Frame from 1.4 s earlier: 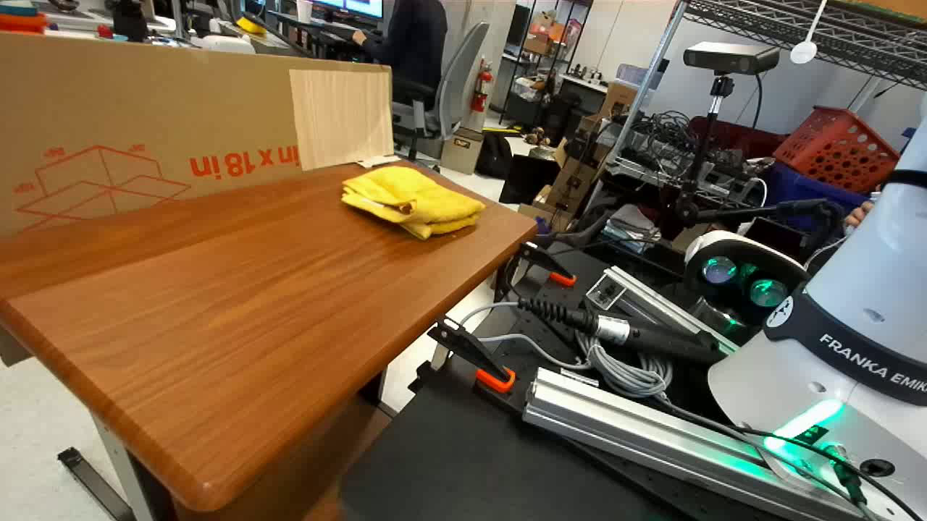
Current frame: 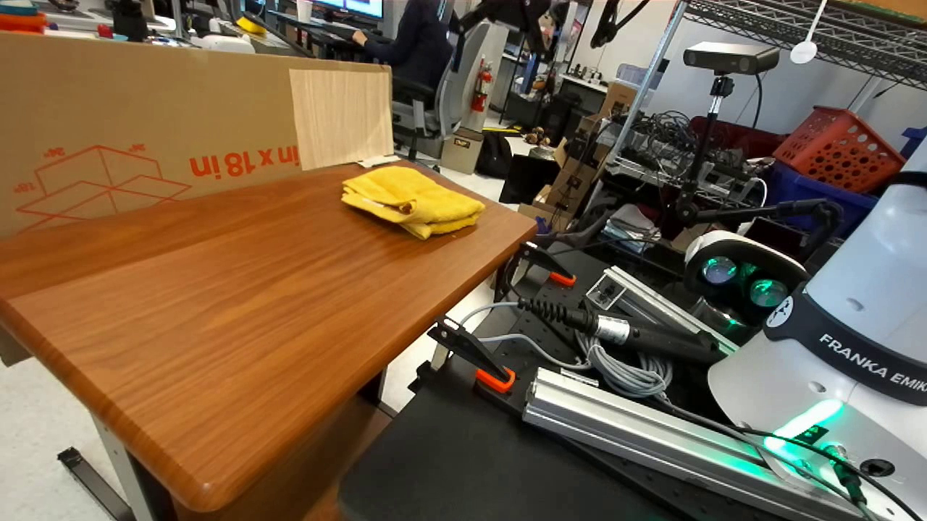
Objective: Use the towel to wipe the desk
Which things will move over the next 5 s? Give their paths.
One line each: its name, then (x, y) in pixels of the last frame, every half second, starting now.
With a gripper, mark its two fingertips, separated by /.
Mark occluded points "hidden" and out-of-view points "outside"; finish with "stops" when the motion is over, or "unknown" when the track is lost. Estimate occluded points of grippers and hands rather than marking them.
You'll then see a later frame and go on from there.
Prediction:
yellow towel: (413, 201) (413, 201) (413, 201) (412, 221) (412, 240) (405, 254) (376, 242) (371, 193) (310, 191) (304, 200) (307, 211)
gripper: (522, 93)/(457, 74) (517, 100)/(453, 82) (501, 151)/(442, 142) (453, 192)/(405, 183) (447, 215)/(397, 210) (446, 258)/(384, 264) (415, 241)/(352, 238) (411, 199)/(364, 183) (357, 201)/(305, 184) (314, 219)/(247, 207) (368, 197)/(305, 194)

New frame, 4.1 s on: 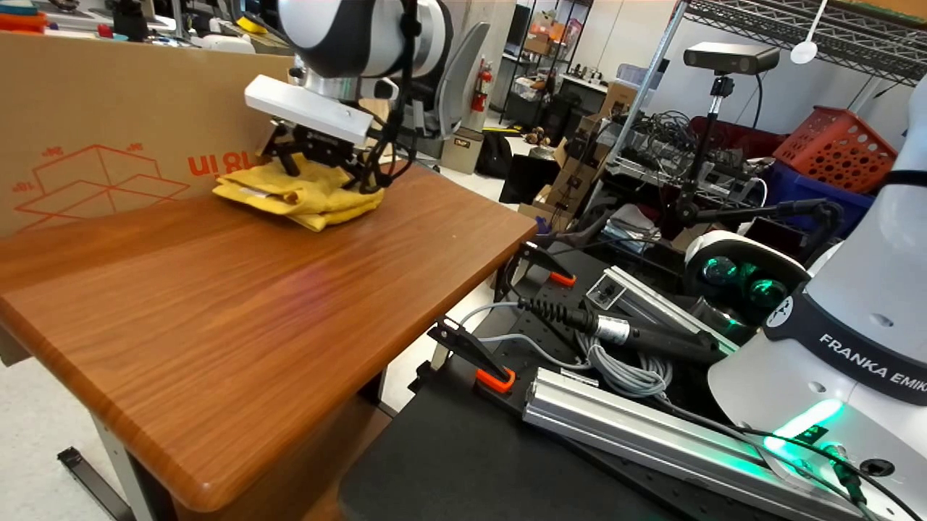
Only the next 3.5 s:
yellow towel: (301, 191) (304, 202) (307, 213) (267, 239) (181, 298) (266, 247) (378, 208) (427, 203)
gripper: (347, 203)/(292, 187) (323, 219)/(257, 209) (367, 198)/(305, 195) (341, 232)/(274, 227) (256, 288)/(152, 291) (313, 239)/(238, 230) (425, 211)/(376, 199) (489, 224)/(444, 212)

